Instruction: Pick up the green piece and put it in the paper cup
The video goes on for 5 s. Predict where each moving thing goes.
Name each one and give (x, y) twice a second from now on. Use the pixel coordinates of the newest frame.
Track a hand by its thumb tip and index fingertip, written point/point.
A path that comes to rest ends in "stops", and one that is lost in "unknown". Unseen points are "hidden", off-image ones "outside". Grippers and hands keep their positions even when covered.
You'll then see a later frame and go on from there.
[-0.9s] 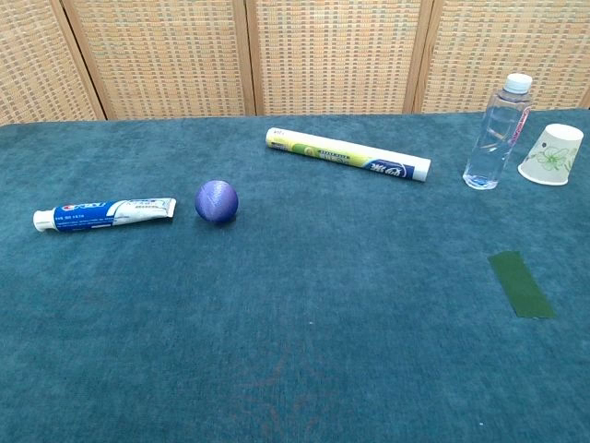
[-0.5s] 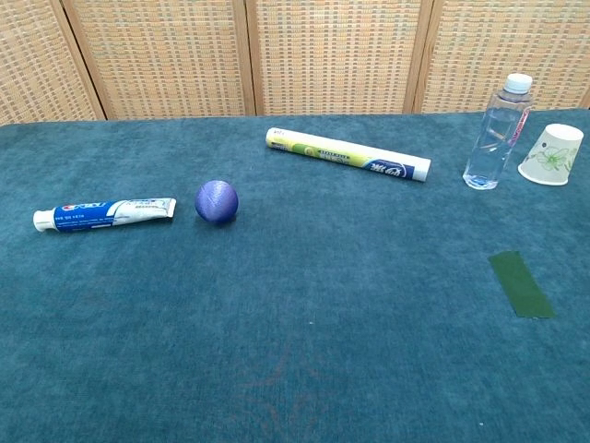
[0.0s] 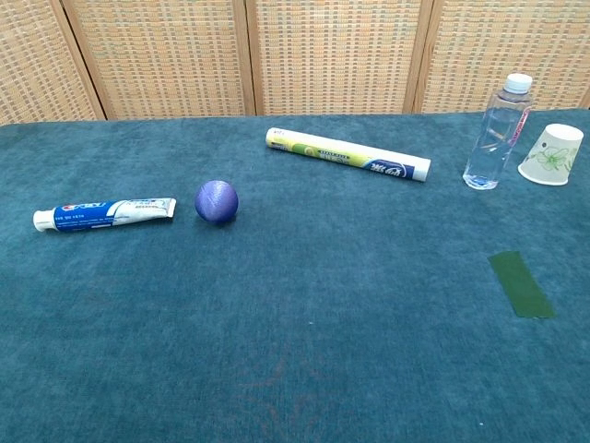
right hand: outside outside outside outside (574, 319)/(533, 193) (543, 321)/(512, 208) (522, 323)/(492, 217) (520, 322)/(495, 220) (520, 308)/(498, 213) (520, 310)/(511, 256) (521, 309)/(521, 281)

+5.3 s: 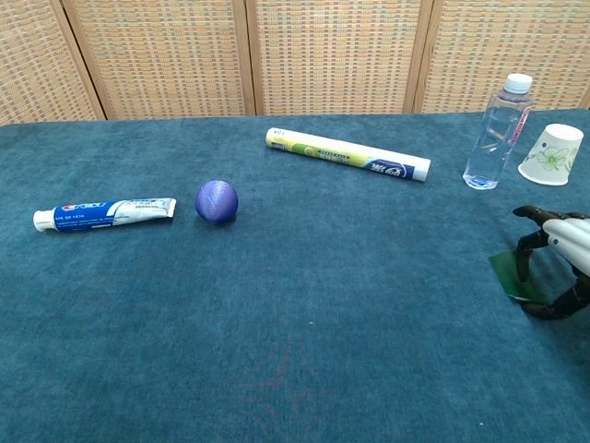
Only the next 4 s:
green tape strip: (518, 278) (518, 277) (518, 276) (519, 276) (520, 277) (517, 272) (514, 265) (519, 217) (552, 245)
right hand: (523, 306)/(524, 281) (522, 301)/(527, 282) (521, 298)/(528, 284) (524, 299)/(533, 291) (530, 303)/(538, 296) (521, 285)/(529, 278) (509, 261)/(517, 254) (508, 203)/(524, 195) outside

